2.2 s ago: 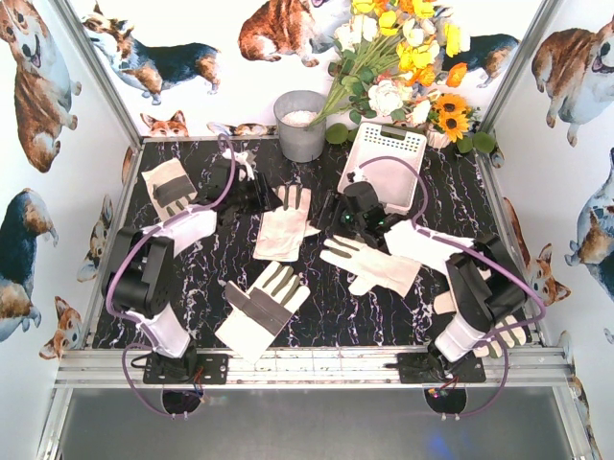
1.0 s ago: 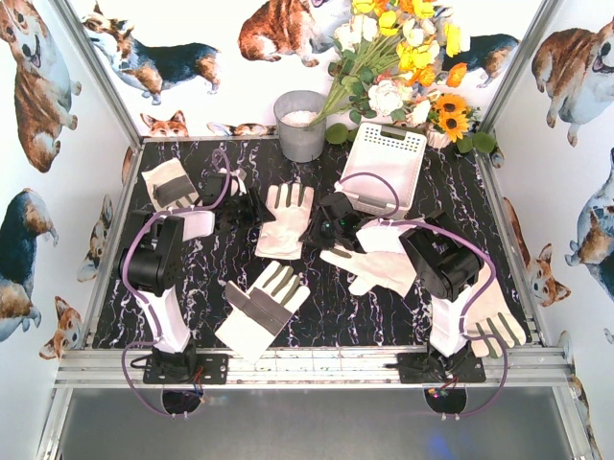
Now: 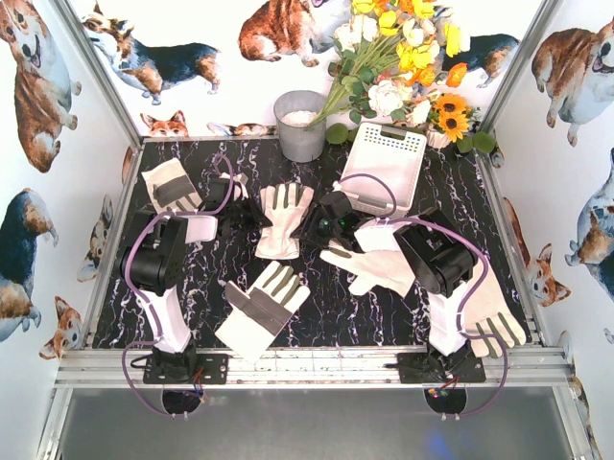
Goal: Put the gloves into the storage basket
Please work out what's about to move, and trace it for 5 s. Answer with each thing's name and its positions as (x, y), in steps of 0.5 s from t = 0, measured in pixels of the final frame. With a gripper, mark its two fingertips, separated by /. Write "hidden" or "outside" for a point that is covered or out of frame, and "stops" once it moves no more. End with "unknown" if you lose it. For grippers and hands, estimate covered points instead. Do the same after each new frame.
white work glove: (283, 221) (284, 224) (289, 222) (316, 205) (355, 189) (376, 184) (377, 187) (376, 183) (377, 174) (380, 169) (379, 168)
robot's left gripper: (272, 224)/(272, 224) (271, 225)/(271, 225) (278, 224)/(279, 223) (300, 207)/(300, 207) (342, 189)/(342, 189) (363, 181)/(363, 181) (365, 174)/(369, 174) (353, 166)/(369, 167) (338, 156)/(357, 159) (281, 189)/(303, 190) (258, 204)/(281, 202)
robot's right gripper: (293, 235)/(300, 239) (296, 239)/(296, 239) (308, 235)/(308, 235) (329, 217)/(329, 217) (369, 206)/(369, 206) (384, 203)/(384, 203) (390, 197)/(390, 197) (390, 193)/(390, 193) (392, 184)/(392, 184) stops

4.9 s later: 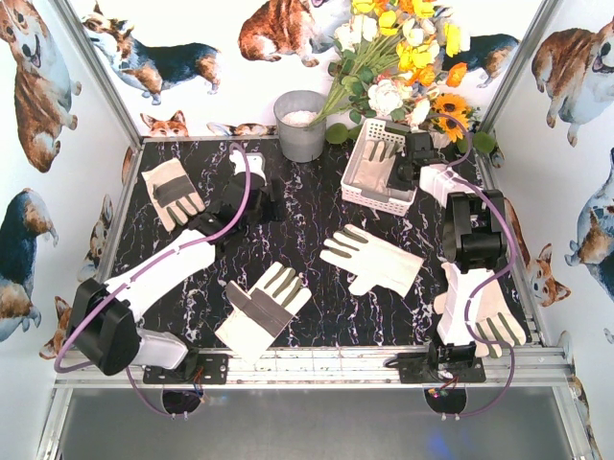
white work glove with grey band: (373, 261) (373, 261) (373, 261) (373, 261) (373, 261) (373, 262) (358, 261) (338, 260) (319, 258) (309, 253) (309, 252)
robot's left gripper: (260, 204)/(283, 202) (241, 207)/(269, 205) (214, 216)/(249, 208) (178, 233)/(213, 225) (175, 240)/(210, 234) (174, 241)/(209, 235) (173, 241)/(208, 235) (186, 236)/(220, 235) (249, 233)/(270, 249) (282, 227)/(290, 246) (297, 232)/(300, 245)
robot's right gripper: (389, 184)/(389, 184) (389, 175)/(407, 180) (402, 160)/(432, 168) (392, 221)/(417, 225) (373, 275)/(393, 274) (360, 277)/(374, 271) (362, 273)/(363, 272) (342, 266)/(342, 266) (321, 260)/(321, 260) (316, 255)/(316, 255) (316, 256)/(316, 256)

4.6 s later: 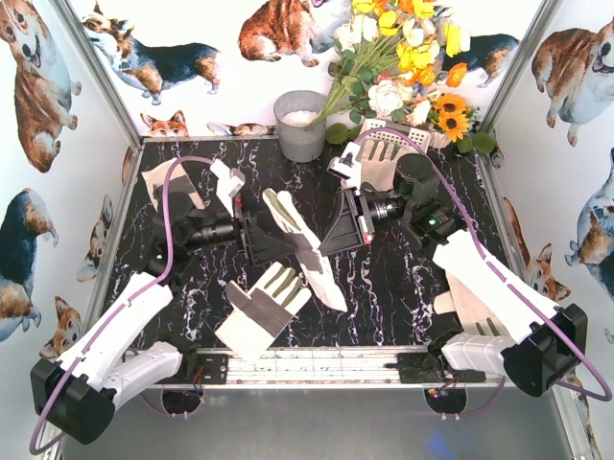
white work glove with grey band: (307, 251) (310, 253) (310, 254) (315, 260) (321, 269) (325, 274) (337, 278) (352, 293) (350, 297) stops
robot's left gripper: (290, 227)/(295, 247) (298, 237)/(299, 241) (290, 233)/(290, 233) (300, 253)/(300, 253) (303, 258)/(303, 258) (302, 259)/(302, 259) (313, 262)/(313, 262) (328, 276)/(328, 276) (326, 279)/(326, 279) (302, 253)/(324, 257) (229, 279)/(257, 276)
robot's right gripper: (316, 253)/(316, 253) (316, 258)/(316, 258) (321, 254)/(321, 254) (338, 262)/(347, 265) (350, 270)/(367, 275) (348, 264)/(360, 267) (369, 269)/(369, 269) (388, 295)/(388, 295) (384, 303)/(387, 304) (385, 285)/(403, 293) (377, 276)/(395, 282)

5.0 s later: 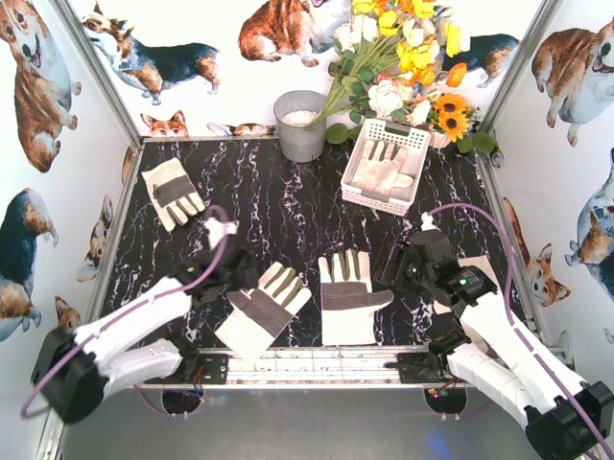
white work glove with grey band: (262, 310) (262, 310) (263, 307) (257, 292) (263, 293) (272, 299) (276, 294) (278, 284) (281, 275) (291, 270) (294, 265)
robot's left gripper: (225, 280)/(253, 276) (219, 292)/(239, 283) (237, 288)/(238, 287) (224, 270)/(224, 270) (231, 287)/(231, 287) (241, 296)/(248, 286) (251, 287)/(251, 287) (258, 261)/(258, 261) (278, 242)/(278, 242) (286, 241)/(286, 241) (286, 239)/(286, 239)
robot's right gripper: (376, 276)/(394, 282) (371, 274)/(389, 280) (370, 274)/(387, 279) (370, 273)/(387, 278) (369, 273)/(386, 278) (370, 272)/(387, 277) (349, 274)/(365, 275) (288, 286)/(306, 279) (270, 280)/(292, 271) (271, 267)/(296, 259) (282, 265)/(304, 258)

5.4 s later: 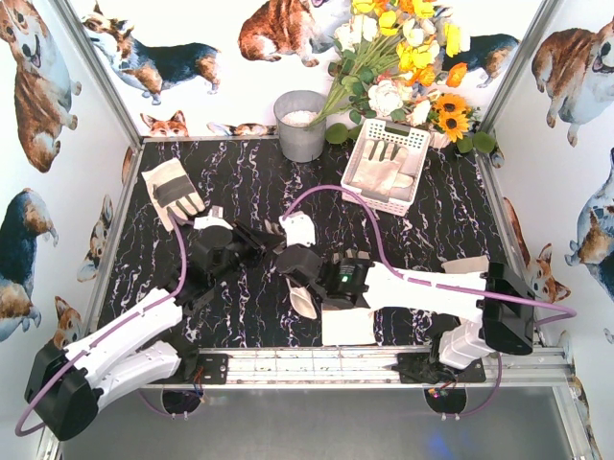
white work glove with grey band: (295, 268) (318, 245) (304, 226) (298, 221) (297, 218) (298, 223) (303, 233) (310, 244) (342, 268) (349, 282) (349, 289)
robot's left gripper: (282, 240)/(283, 237) (254, 235)/(269, 217) (264, 227)/(275, 219) (281, 217)/(280, 222) (274, 212)/(272, 217) (276, 217)/(276, 217) (282, 226)/(282, 226) (283, 233)/(283, 233) (327, 254)/(327, 254) (340, 273)/(340, 273) (335, 275)/(335, 275)
robot's right gripper: (292, 262)/(293, 262) (315, 238)/(316, 238) (306, 219)/(307, 219) (305, 217)/(305, 217) (309, 214)/(309, 214) (310, 222)/(313, 220) (316, 228)/(323, 223) (327, 232)/(327, 232) (366, 260)/(366, 260) (375, 284)/(375, 284) (368, 287)/(368, 287)

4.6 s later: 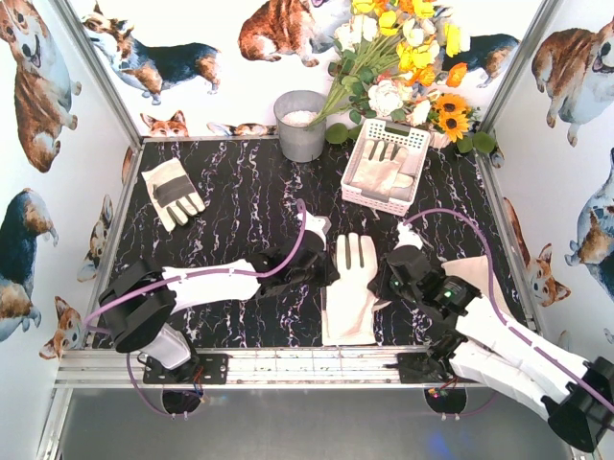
white work glove with grey band: (349, 298) (347, 299) (346, 299) (346, 299) (346, 300) (350, 302) (350, 302) (365, 306) (363, 306) (347, 301) (327, 295)
white work glove with grey band: (351, 286) (348, 290) (346, 293) (346, 295) (346, 298) (349, 302) (349, 302) (363, 306) (360, 307) (344, 302) (324, 297)
robot's left gripper: (338, 273)/(338, 273) (334, 275)/(334, 275) (334, 276)/(334, 276) (331, 279)/(331, 279) (331, 281)/(331, 281) (315, 271)/(321, 272) (324, 272)/(328, 272) (345, 285)/(346, 285) (337, 286)/(339, 286) (314, 288)/(315, 288) (282, 290)/(296, 288)
robot's right gripper: (372, 285)/(372, 285) (367, 287)/(367, 287) (367, 290)/(367, 290) (364, 293)/(365, 293) (363, 295)/(363, 295) (367, 300)/(368, 300) (368, 300)/(368, 300) (380, 300)/(397, 301) (377, 288)/(390, 289) (364, 312)/(368, 313) (343, 296)/(350, 297)

